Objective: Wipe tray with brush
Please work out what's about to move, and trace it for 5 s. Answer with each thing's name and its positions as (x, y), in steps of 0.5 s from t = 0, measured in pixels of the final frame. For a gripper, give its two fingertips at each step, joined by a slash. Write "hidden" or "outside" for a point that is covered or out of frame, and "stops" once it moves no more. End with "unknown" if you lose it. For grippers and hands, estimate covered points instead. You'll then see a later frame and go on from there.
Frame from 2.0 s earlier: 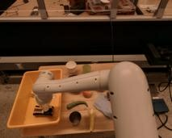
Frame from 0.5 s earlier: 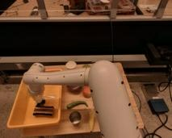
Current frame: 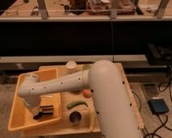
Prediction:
black brush: (38, 116) (49, 114) (51, 106) (45, 104) (42, 110) (44, 115) (54, 111) (52, 105) (45, 102) (40, 109) (46, 111)
striped sponge: (43, 111) (43, 111) (43, 111) (43, 111) (43, 111) (43, 111) (43, 111) (44, 111) (45, 108) stops
robot's right gripper: (35, 109)/(31, 111) (47, 106)/(43, 108) (49, 99)/(46, 100) (44, 96)/(40, 98) (38, 103)/(35, 105) (39, 109)/(36, 111) (52, 104)/(48, 105) (49, 95)/(46, 97) (43, 92)/(40, 94) (38, 101)/(34, 103) (42, 105)/(38, 107)

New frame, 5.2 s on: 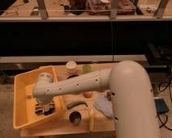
black brush: (48, 112) (50, 105) (44, 102) (40, 108) (45, 110) (52, 107) (48, 101) (43, 100) (46, 106) (49, 110) (50, 103)
robot's right gripper: (46, 104)/(43, 105) (49, 97)/(45, 99) (42, 93)/(39, 95) (36, 101)/(33, 103) (42, 104)/(38, 106) (51, 100)/(48, 101) (47, 92)/(44, 94) (39, 94)/(36, 96) (38, 103)/(34, 105) (46, 103)/(43, 105) (47, 95)/(44, 96)

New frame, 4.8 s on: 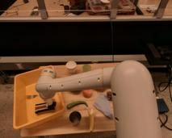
black brush: (52, 106) (46, 98) (40, 103) (40, 110) (49, 109) (51, 100) (44, 96) (41, 101) (46, 105) (50, 107) (50, 101)
robot's right gripper: (49, 98)/(46, 100) (44, 91)/(41, 93) (37, 95)/(34, 98) (35, 103)/(32, 106) (45, 102)/(42, 105) (49, 93)/(46, 95) (41, 90)/(38, 92) (37, 95)/(34, 98) (40, 101)/(37, 103) (47, 101)/(44, 103) (52, 95)/(48, 97)

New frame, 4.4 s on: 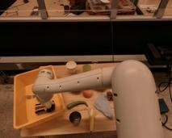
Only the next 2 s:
black brush: (51, 108) (50, 102) (50, 96) (45, 95) (40, 102)
robot's right gripper: (46, 101)/(43, 104) (51, 97)/(48, 99) (49, 89)/(46, 91) (41, 88)/(38, 90) (35, 96)/(32, 98)

